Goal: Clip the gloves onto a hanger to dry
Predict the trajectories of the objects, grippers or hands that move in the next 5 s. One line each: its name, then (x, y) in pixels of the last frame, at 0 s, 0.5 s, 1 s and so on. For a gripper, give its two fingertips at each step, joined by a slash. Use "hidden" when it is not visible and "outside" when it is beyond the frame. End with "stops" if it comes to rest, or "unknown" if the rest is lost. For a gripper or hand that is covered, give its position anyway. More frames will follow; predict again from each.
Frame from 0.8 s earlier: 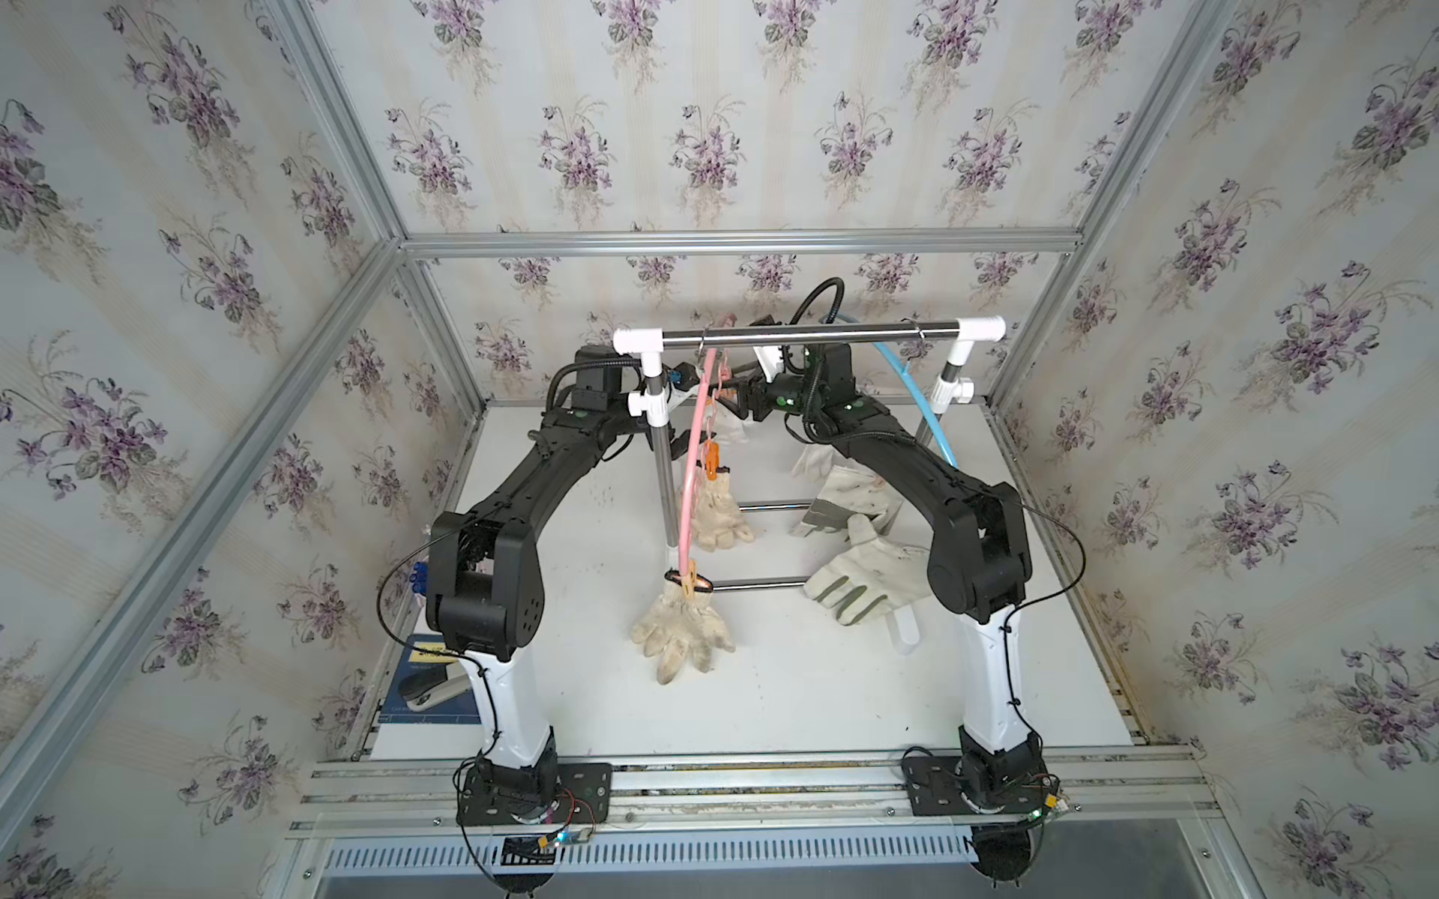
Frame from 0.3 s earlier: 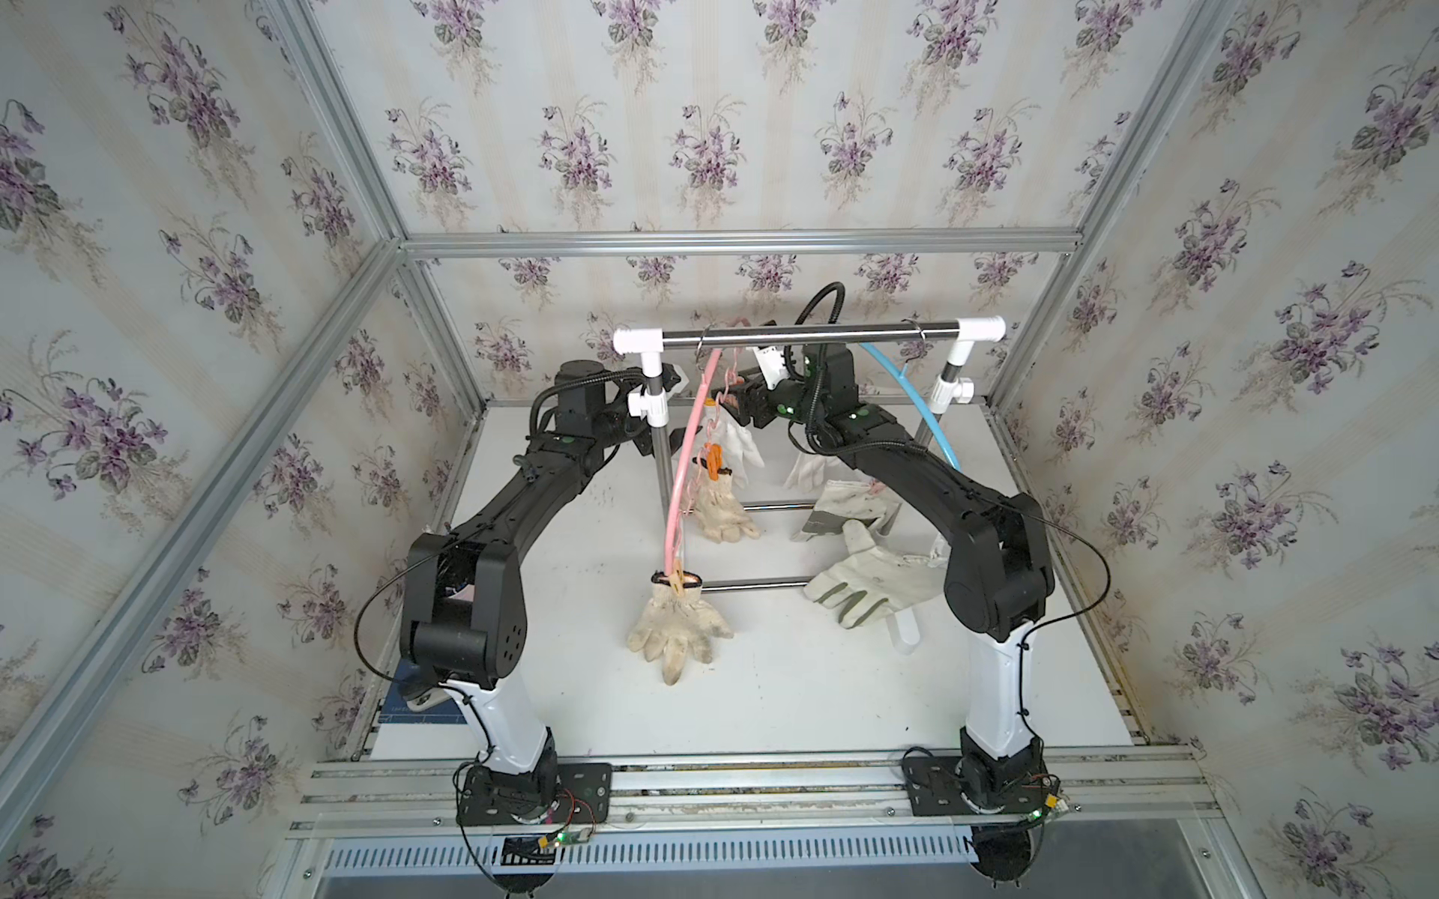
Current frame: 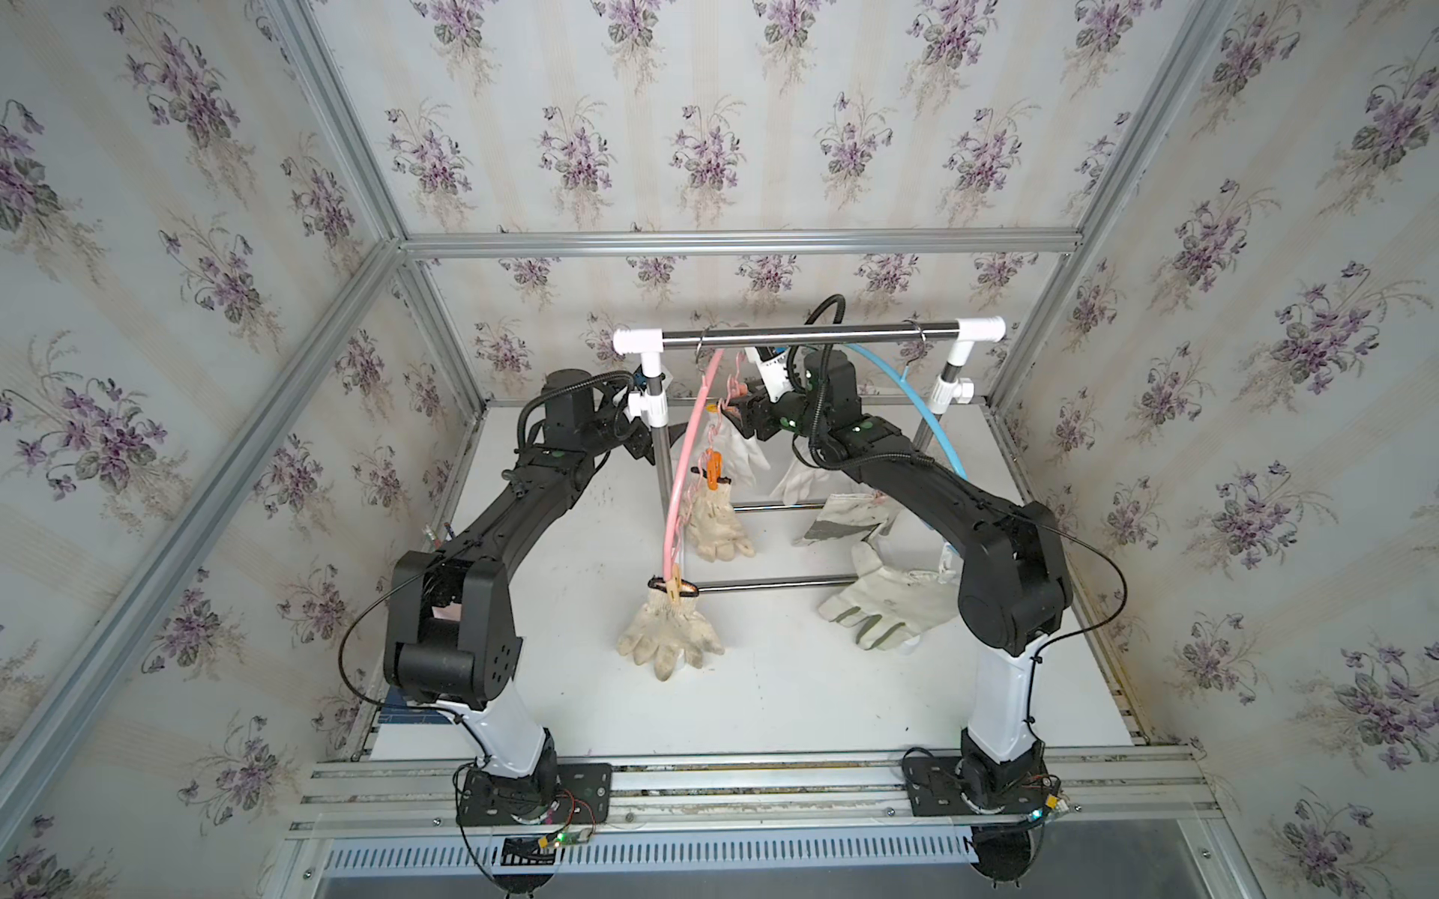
blue clip hanger: (908, 429) (917, 436) (933, 456) (890, 434) (895, 441) stops
grey striped work glove: (895, 598) (922, 614) (944, 638) (907, 629) stops
grey striped work glove: (852, 517) (857, 533) (895, 578) (852, 556) (850, 553) stops
white cotton glove: (805, 476) (821, 481) (773, 521) hidden hidden (796, 443) (832, 458) (826, 460) (819, 460) (809, 457) (800, 455)
robot's left gripper: (652, 382)/(689, 424) (634, 392)/(676, 431) (610, 402)/(661, 434) (601, 412)/(654, 445) (582, 404)/(642, 429) (568, 400)/(631, 417) (536, 374)/(601, 377) (523, 435)/(586, 432) (526, 509)/(582, 499) (544, 531)/(598, 528) (553, 521)/(607, 522)
robot's right gripper: (718, 404)/(746, 387) (723, 429)/(750, 411) (714, 458)/(745, 431) (720, 458)/(751, 432) (737, 452)/(770, 423) (776, 408)/(814, 375) (970, 280)/(1028, 282) (1027, 395)/(1078, 413) (961, 507)/(1001, 521) (933, 517)/(968, 524) (904, 516)/(952, 517)

